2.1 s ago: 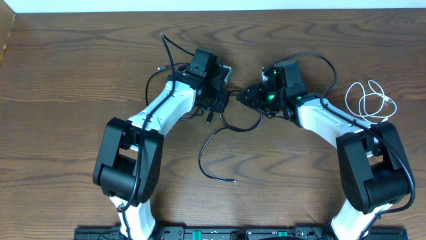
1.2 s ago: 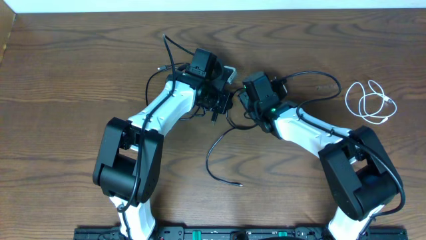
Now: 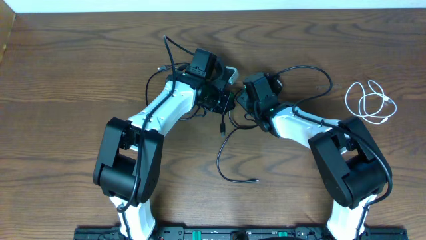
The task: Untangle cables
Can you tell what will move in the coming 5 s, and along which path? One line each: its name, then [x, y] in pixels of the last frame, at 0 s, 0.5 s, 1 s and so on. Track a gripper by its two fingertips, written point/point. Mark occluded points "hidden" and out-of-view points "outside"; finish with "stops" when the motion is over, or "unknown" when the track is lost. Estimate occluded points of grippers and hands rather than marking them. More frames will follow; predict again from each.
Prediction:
long black cable: [235, 129] [237, 129] [238, 120] [242, 116] [243, 115] [238, 120] [235, 117] [233, 110] [237, 107] [242, 105] [244, 102]
robot's left gripper: [234, 106]/[235, 106] [230, 105]/[231, 105] [224, 103]/[225, 103] [224, 103]/[225, 103] [224, 103]/[225, 103] [223, 104]/[224, 104] [231, 96]/[231, 96] [232, 87]/[233, 88] [231, 88]/[232, 88] [223, 93]/[224, 94] [221, 93]/[222, 94]
robot's right gripper: [243, 95]/[246, 98] [245, 95]/[245, 95] [241, 81]/[241, 81] [273, 77]/[273, 77] [272, 81]/[272, 81] [276, 90]/[276, 90] [282, 92]/[282, 92] [264, 88]/[264, 88] [259, 90]/[262, 89] [273, 88]/[273, 88] [301, 98]/[301, 98]

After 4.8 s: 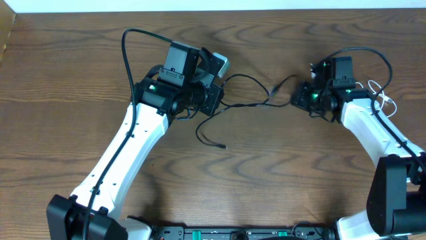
long black cable: [245, 103] [242, 100] [239, 97] [239, 99] [241, 102] [242, 105] [245, 103] [249, 100] [239, 99] [234, 100] [232, 102]
robot's left gripper: [222, 94]/[223, 94] [221, 93]/[222, 93] [224, 83]/[225, 83] [230, 84]/[231, 84] [243, 86]/[244, 86] [232, 84]/[239, 85] [215, 87]/[223, 87] [171, 85]/[182, 85] [204, 84]/[229, 89] [207, 82]/[231, 84] [199, 92]/[200, 92]
robot's right gripper: [294, 98]/[294, 98] [294, 95]/[294, 95] [262, 94]/[267, 95] [262, 93]/[267, 93] [259, 89]/[263, 89] [255, 88]/[255, 88] [251, 91]/[251, 91] [271, 89]/[271, 89] [247, 89]/[247, 89] [241, 92]/[241, 92] [247, 92]/[247, 92]

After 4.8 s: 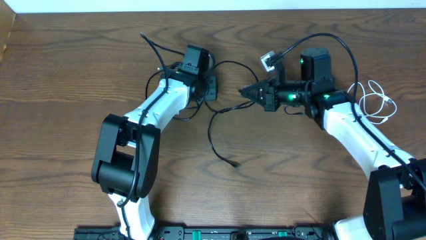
long black cable: [232, 101] [232, 102] [234, 103] [237, 105] [244, 101] [252, 85] [247, 81] [247, 83] [248, 90] [248, 97] [245, 104]
robot's left gripper: [208, 90]/[212, 90] [198, 89]/[199, 89] [223, 95]/[224, 95] [226, 96]/[227, 96] [196, 94]/[197, 94] [146, 78]/[147, 78] [165, 74]/[167, 74] [186, 82]/[187, 82] [198, 85]/[199, 85] [216, 101]/[217, 101] [239, 86]/[240, 86]
robot's right gripper: [243, 92]/[243, 92] [253, 92]/[253, 92] [250, 91]/[251, 91] [254, 82]/[254, 82] [283, 82]/[283, 82] [319, 59]/[319, 59] [312, 57]/[312, 57] [294, 71]/[294, 71] [278, 75]/[278, 75] [274, 80]/[274, 80] [252, 90]/[252, 90]

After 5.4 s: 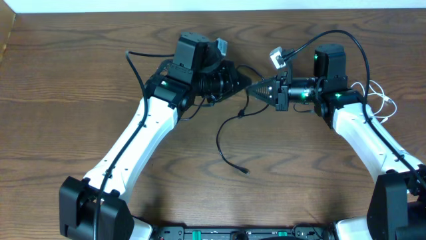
long black cable: [244, 109] [250, 105] [252, 107] [251, 108] [253, 109] [266, 109] [306, 81] [343, 65] [351, 94] [353, 100] [353, 100]
robot's left gripper: [251, 81]/[252, 81] [256, 83]/[256, 82] [255, 83]/[256, 83] [255, 83]/[256, 83] [240, 86]/[259, 72] [172, 90]/[198, 76] [135, 92]/[165, 80] [138, 97]/[167, 87] stops
robot's right gripper: [247, 90]/[247, 90] [247, 96]/[247, 93] [253, 96]/[253, 91] [248, 99]/[247, 95] [245, 95]/[245, 95] [271, 93]/[271, 93] outside [332, 20]/[332, 20] [353, 84]/[353, 84] [350, 96]/[385, 109] [332, 88]/[358, 103]

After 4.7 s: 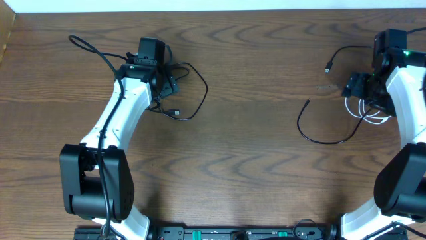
long black cable: [353, 100] [353, 100] [354, 100] [357, 100] [362, 101] stops
short black cable: [176, 89] [176, 89] [176, 89] [176, 89] [176, 89] [185, 86] [197, 83] [202, 85] [202, 85] [202, 85] [202, 77]
robot's left gripper: [138, 97]/[167, 87] [140, 96]/[165, 87] [142, 96]/[164, 88] [149, 91]/[172, 85] [153, 96]/[175, 90] [177, 94]/[180, 93] [212, 92]/[216, 92] [205, 96]/[222, 94] [170, 97]/[189, 90] [164, 98]/[184, 90] [163, 98]/[185, 89]
robot's right gripper: [350, 95]/[384, 110] [331, 86]/[335, 88] [372, 102]/[372, 102] [373, 110]/[382, 116] [327, 89]/[348, 99] [293, 80]/[317, 87] [268, 77]/[294, 81] [249, 82]/[272, 78] [216, 95]/[234, 85] [202, 113]/[218, 101] [211, 104]/[211, 104]

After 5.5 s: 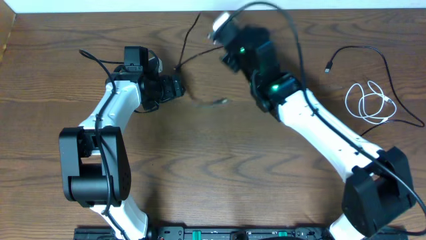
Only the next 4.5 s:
short black cable: [202, 57] [308, 5] [302, 38] [312, 79] [313, 87] stops
robot's left gripper: [163, 98]/[185, 89] [163, 98]/[185, 89] [163, 98]/[185, 89] [163, 98]/[185, 89] [163, 99]/[185, 90] [162, 104]/[186, 94] [162, 104]/[186, 94] [162, 104]/[186, 94] [162, 104]/[186, 94] [155, 94]/[181, 85]
robot's right gripper: [235, 22]/[235, 22] outside [330, 36]/[330, 36] [366, 78]/[366, 78] [331, 70]/[364, 75] [304, 64]/[333, 66] stops

